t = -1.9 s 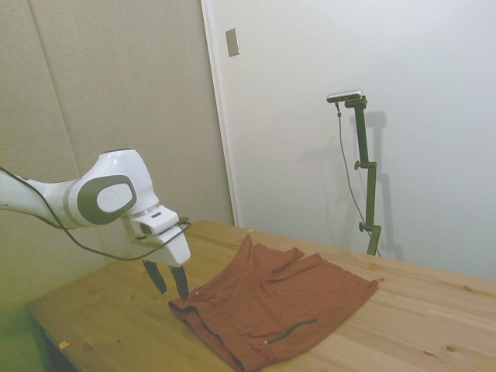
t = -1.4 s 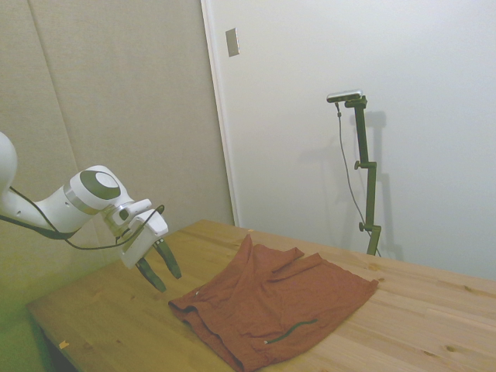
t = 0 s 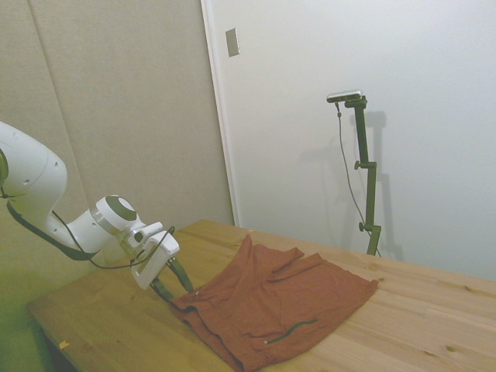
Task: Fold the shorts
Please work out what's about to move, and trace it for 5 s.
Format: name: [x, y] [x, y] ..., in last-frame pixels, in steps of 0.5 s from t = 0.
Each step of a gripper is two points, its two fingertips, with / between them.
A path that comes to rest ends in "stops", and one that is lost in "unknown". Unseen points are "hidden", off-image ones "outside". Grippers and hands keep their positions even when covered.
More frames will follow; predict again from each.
rust-red shorts: [269, 303] [269, 303] [269, 303] [269, 303] [258, 303] [247, 304] [247, 303] [247, 303] [253, 308] [259, 315] [262, 317]
gripper: [190, 290]/[177, 304] [189, 291]/[176, 305] [183, 298]/[175, 305] [176, 304]/[174, 305] [159, 303]/[159, 303] [154, 302]/[154, 302] [161, 283]/[161, 283] [172, 275]/[172, 275] [191, 296]/[191, 296] [210, 335]/[210, 335] [222, 363]/[222, 363]

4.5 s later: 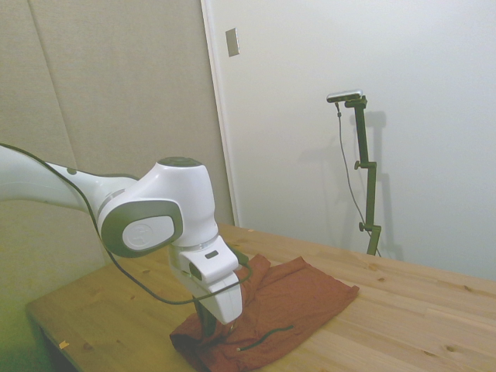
gripper: [210, 335]/[210, 335] [222, 363]/[222, 363] [227, 370]/[219, 357] [232, 369]/[216, 346] [208, 330]/[189, 313] [183, 285]/[166, 290] [192, 269]/[177, 286] [196, 269]/[181, 286] [197, 271]/[182, 288] [205, 266]/[191, 283] [214, 273]/[203, 287]

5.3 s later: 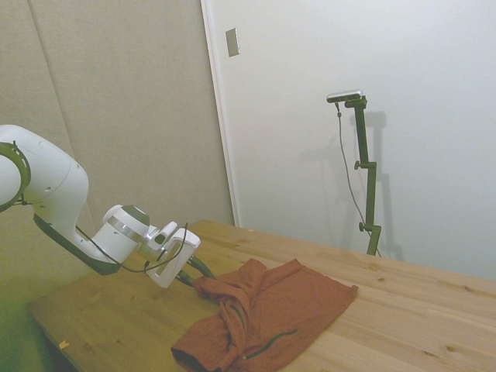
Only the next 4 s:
rust-red shorts: [263, 317] [263, 317] [265, 315] [267, 315] [269, 317] [271, 317] [276, 318] stops
gripper: [214, 279]/[205, 289] [212, 286]/[210, 289] [224, 269]/[224, 269] [259, 253]/[259, 253] [286, 252]/[286, 252] [302, 250]/[302, 250] [325, 247]/[325, 247] [340, 240]/[332, 242] [264, 252]/[248, 247]

